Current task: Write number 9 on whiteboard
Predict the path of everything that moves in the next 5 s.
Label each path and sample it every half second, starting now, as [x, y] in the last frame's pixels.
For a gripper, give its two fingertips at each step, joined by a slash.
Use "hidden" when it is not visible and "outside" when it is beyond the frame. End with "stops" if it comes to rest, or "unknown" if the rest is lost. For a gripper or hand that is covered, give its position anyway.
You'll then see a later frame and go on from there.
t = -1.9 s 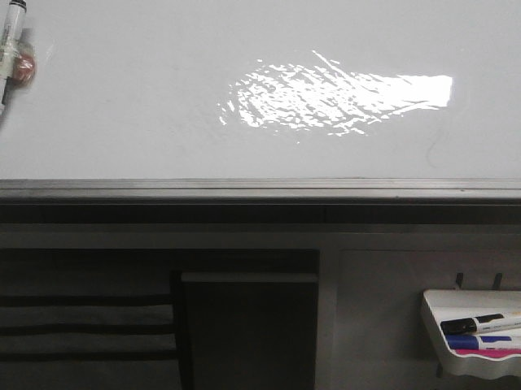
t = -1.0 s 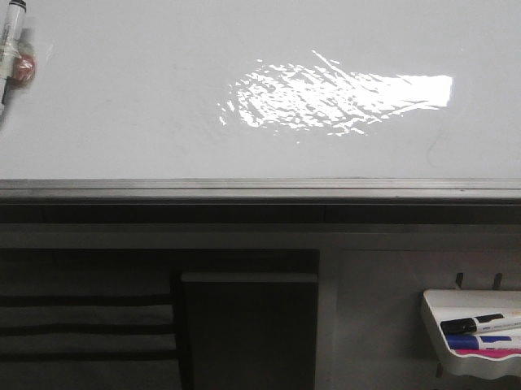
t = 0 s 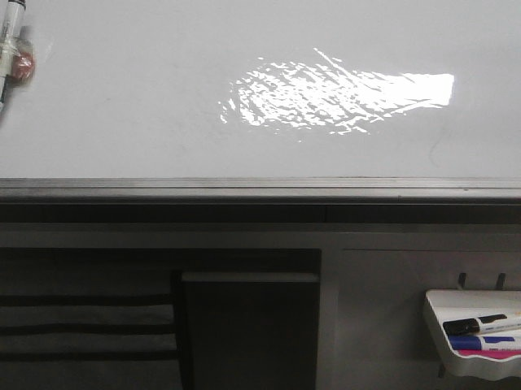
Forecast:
white marker with taped red magnet: [11, 58] [11, 58] [11, 58] [11, 58] [11, 58] [11, 58] [11, 58] [11, 58] [11, 56] [59, 63] [135, 70]
left gripper: outside outside outside outside outside outside outside [24, 96]/[3, 88] [11, 93]/[2, 88] [23, 97]/[16, 89] [81, 108]/[82, 85]

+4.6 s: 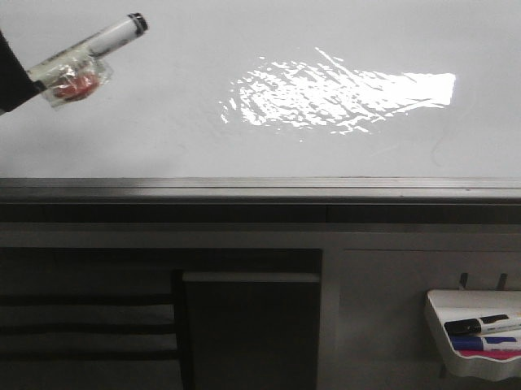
white marker with taped red magnet: [70, 64] [151, 71] [153, 70] [155, 68] [205, 27] [352, 4] [411, 29] [378, 46] [375, 50] [371, 82] [368, 63]
left gripper: [26, 97]/[20, 89] [94, 110]/[98, 85] [96, 109]/[100, 83] [98, 107]/[103, 81] [77, 40]/[71, 27] outside outside outside outside outside outside
right gripper: outside outside outside [177, 68]/[199, 58] [234, 24]/[253, 19] outside [440, 34]/[466, 39] [392, 37]/[416, 40] [390, 38]/[415, 41] [386, 68]/[411, 69] [383, 49]/[409, 52]

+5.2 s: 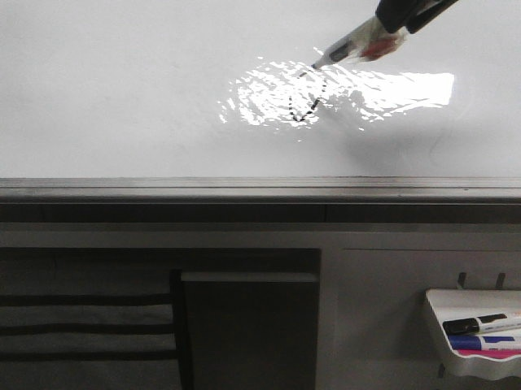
white marker with taped red magnet: [368, 37] [371, 44] [373, 51] [371, 70] [370, 120] [383, 64] [380, 56] [382, 58] [383, 58] [155, 23] [29, 31]
left gripper: outside outside outside outside outside [88, 45]/[76, 28] [334, 125]/[319, 93] [334, 123]/[321, 93] [332, 125]/[320, 96] [129, 70]/[124, 47] [20, 48]/[17, 48]
right gripper: [383, 24]/[409, 28] [385, 32]/[411, 35] [387, 39]/[413, 41] [386, 58]/[412, 60] [389, 105]/[416, 104] [424, 42]/[444, 36] [427, 29]/[446, 22] [430, 31]/[449, 24] [431, 31]/[449, 24] outside outside

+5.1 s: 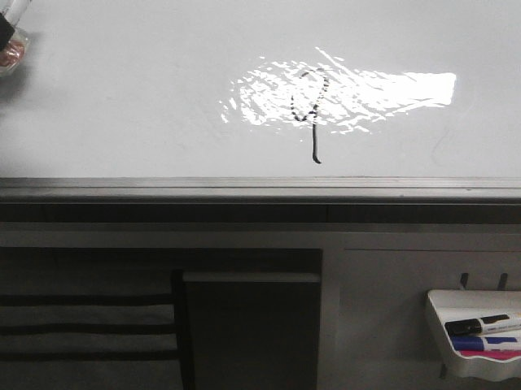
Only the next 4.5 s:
white marker with taped red magnet: [9, 34] [19, 58] stops
left gripper: [3, 46]/[0, 50] [21, 101]/[10, 88] [20, 78]/[7, 75] outside outside outside outside outside outside outside

